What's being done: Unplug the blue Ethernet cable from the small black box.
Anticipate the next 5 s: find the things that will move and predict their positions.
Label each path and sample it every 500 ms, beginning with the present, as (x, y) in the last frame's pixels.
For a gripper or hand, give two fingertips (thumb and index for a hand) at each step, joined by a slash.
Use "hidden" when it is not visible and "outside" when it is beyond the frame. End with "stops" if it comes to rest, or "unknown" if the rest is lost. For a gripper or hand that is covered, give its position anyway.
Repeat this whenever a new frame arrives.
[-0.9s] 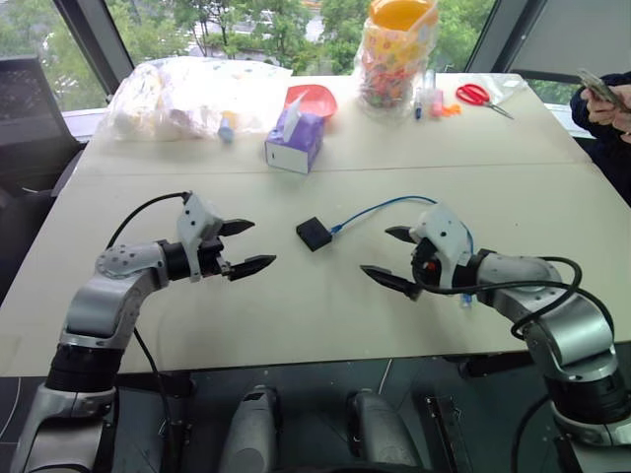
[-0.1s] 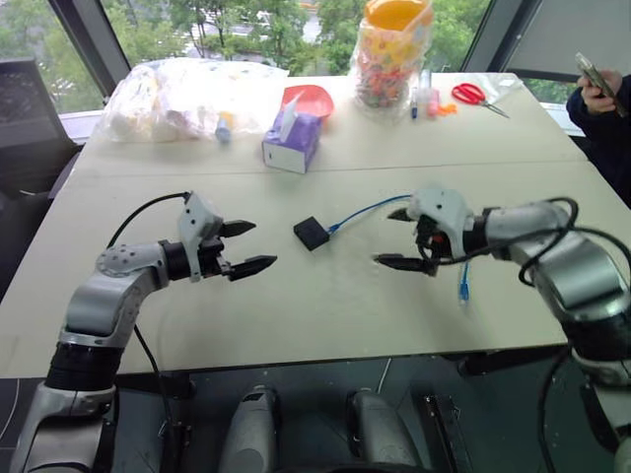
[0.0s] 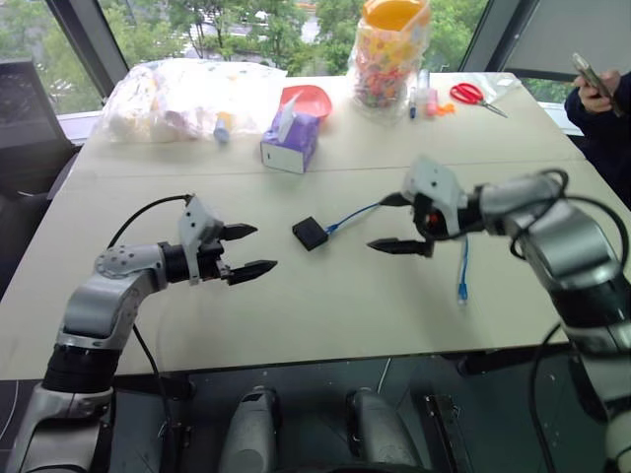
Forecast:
small black box: (311, 234) (311, 234) (311, 234) (303, 234) (297, 200) (297, 209) (299, 209) (295, 212) (291, 218) (290, 225) (290, 230)
blue Ethernet cable: (422, 219) (422, 219) (422, 219) hidden hidden (410, 216) (409, 213) (408, 217) (410, 241) (412, 251) (420, 256)
left gripper: (258, 229)/(278, 262) (256, 235)/(277, 270) (252, 242)/(277, 277) (248, 241)/(274, 276) (255, 218)/(279, 248) (285, 206)/(306, 234) (303, 207)/(315, 222) (302, 210)/(309, 223) (298, 213)/(302, 231) (296, 220)/(300, 237) (296, 226)/(300, 243)
right gripper: (378, 203)/(367, 244) (350, 213)/(354, 251) (325, 222)/(340, 256) (316, 231)/(323, 245) (309, 201)/(311, 208) (314, 207)/(313, 214) (318, 206)/(316, 213) (330, 195)/(320, 241) (325, 213)/(319, 255) (320, 227)/(315, 250) (315, 232)/(312, 251)
human hand: (593, 74)/(576, 81) (587, 76)/(570, 83) (578, 77)/(563, 85) (571, 75)/(556, 82) (577, 76)/(562, 84) (575, 78)/(559, 86) (577, 79)/(562, 87) (583, 80)/(567, 88) (587, 82)/(571, 90) stops

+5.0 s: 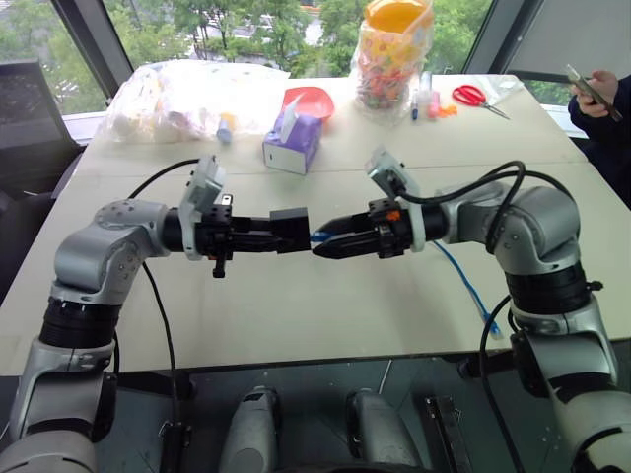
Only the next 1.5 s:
small black box: (290, 230) (292, 232) (298, 224) (304, 217)
left gripper: (296, 226)/(300, 243) (298, 227)/(302, 245) (301, 219)/(307, 236) (304, 212)/(312, 226)
right gripper: (315, 232)/(312, 251) (318, 235)/(314, 245) (351, 217)/(350, 225) (384, 200)/(385, 205)

